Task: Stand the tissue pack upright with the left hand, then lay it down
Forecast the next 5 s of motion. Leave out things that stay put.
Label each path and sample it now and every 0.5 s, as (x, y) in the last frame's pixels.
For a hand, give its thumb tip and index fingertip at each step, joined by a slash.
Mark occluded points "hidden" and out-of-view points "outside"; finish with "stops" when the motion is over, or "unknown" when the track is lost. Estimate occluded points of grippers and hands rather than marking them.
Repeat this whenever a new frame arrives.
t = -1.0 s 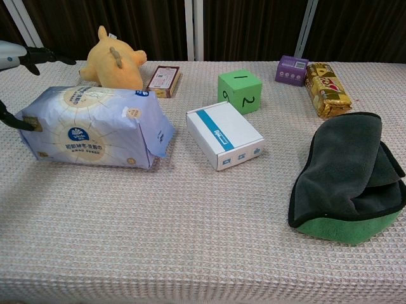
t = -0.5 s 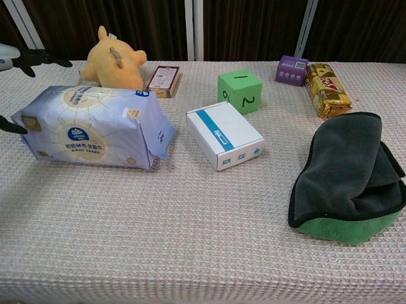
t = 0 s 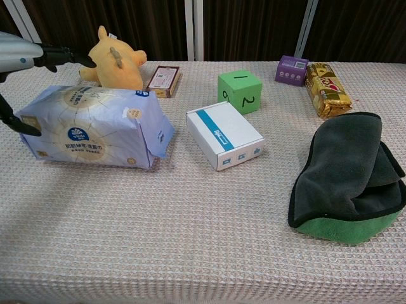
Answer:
lavender tissue pack: (94, 127) (94, 127) (94, 127) (81, 122) (81, 75) (68, 72) (61, 90) (59, 93) stops
left five-fingered robot hand: (41, 134)/(96, 66) (86, 132)/(145, 75) (114, 150)/(156, 92) (105, 141)/(148, 89) (93, 68)/(103, 25) (74, 61)/(67, 10) (66, 88)/(57, 22) (57, 92)/(45, 19) (17, 73)/(6, 3) (27, 55)/(32, 0) (43, 80)/(86, 1)

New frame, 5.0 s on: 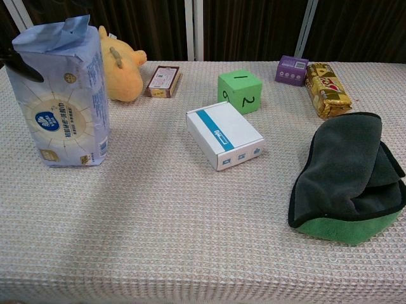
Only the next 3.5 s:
lavender tissue pack: (61, 94) (61, 95) (61, 97) (73, 80) (109, 54) (89, 97) (80, 113) (75, 121)
left five-fingered robot hand: (43, 80)/(86, 1) (74, 71)/(119, 8) (62, 91)/(109, 43) (73, 64)/(91, 26) (84, 25)/(73, 0) (66, 94)/(62, 40) (55, 111)/(66, 44) outside

